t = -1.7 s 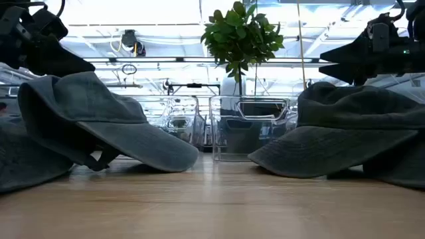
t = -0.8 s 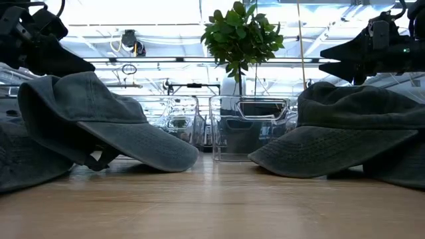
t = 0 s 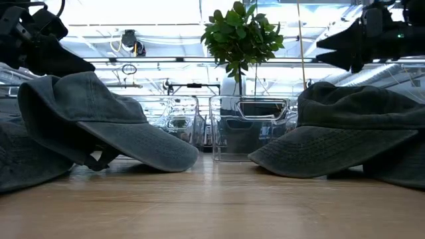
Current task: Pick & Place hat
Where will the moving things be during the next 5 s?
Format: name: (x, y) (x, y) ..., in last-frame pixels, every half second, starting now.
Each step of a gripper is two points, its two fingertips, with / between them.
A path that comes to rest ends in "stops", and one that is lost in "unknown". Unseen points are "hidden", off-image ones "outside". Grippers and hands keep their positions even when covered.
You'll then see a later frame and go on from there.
robot's right gripper: (318, 41)/(318, 53) (312, 15)/(310, 31) outside/(311, 4) (322, 1)/(324, 25) (338, 10)/(347, 34) (354, 25)/(365, 42) (358, 31)/(373, 46) (361, 49)/(377, 57) (358, 74)/(377, 78) (355, 86)/(374, 93) (365, 88)/(372, 91)

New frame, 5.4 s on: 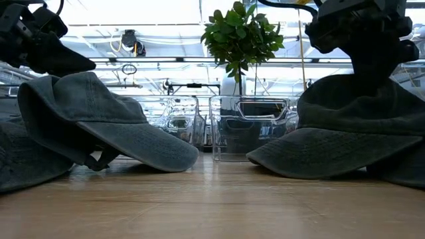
dark gray baseball cap: (345, 128) (352, 89) (341, 31) (325, 14) (312, 25) (266, 39) (256, 58) (250, 77) (243, 101) (241, 116) (241, 114)
robot's right gripper: (369, 90)/(369, 90) (354, 48)/(354, 48) outside outside outside (283, 6)/(283, 6) (273, 26)/(273, 26) (264, 45)/(264, 45) (259, 64)/(259, 64) (262, 86)/(262, 86) (264, 59)/(263, 56)

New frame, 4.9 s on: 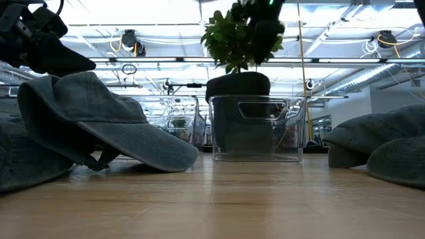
dark gray baseball cap: (241, 114) (241, 114) (241, 115) (242, 119) (244, 124) stops
robot's right gripper: (264, 64)/(262, 61) (257, 51)/(256, 52) (251, 71)/(251, 71) (251, 96)/(251, 96) (252, 111)/(252, 111) (254, 123)/(254, 123) (249, 100)/(249, 100) (269, 60)/(269, 60) (284, 38)/(284, 38) (316, 19)/(315, 23) outside

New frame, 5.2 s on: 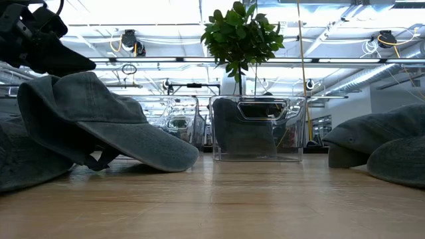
dark gray baseball cap: (401, 161) (401, 161) (401, 161) (402, 161) (403, 161) (406, 160) (401, 111) (392, 50) (392, 7) (343, 1) (308, 4)
robot's left gripper: (111, 65)/(110, 63) (111, 65)/(110, 63) (111, 65)/(110, 63) (111, 65)/(110, 63) (111, 65)/(110, 63) (111, 65)/(110, 63) (111, 65)/(110, 63) (111, 65)/(110, 63) (111, 65)/(110, 63) (112, 64)/(111, 62) (114, 56)/(113, 54)

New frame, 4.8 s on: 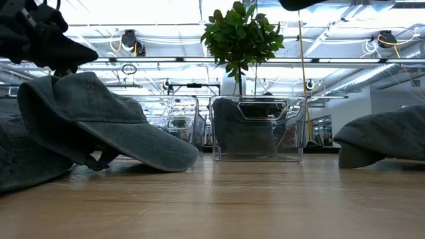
dark gray baseball cap: (305, 2) (312, 6) (244, 9) (242, 9) (236, 4) hidden hidden hidden hidden hidden hidden
robot's left gripper: (114, 56)/(113, 53) (114, 55)/(113, 52) (115, 44)/(114, 42) (118, 11)/outside outside outside outside outside outside outside outside

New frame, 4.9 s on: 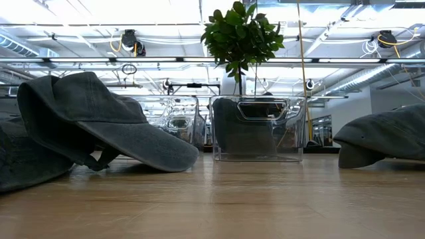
dark gray baseball cap: hidden hidden hidden hidden hidden hidden (106, 17) (177, 8) (223, 3) (232, 5) (242, 5)

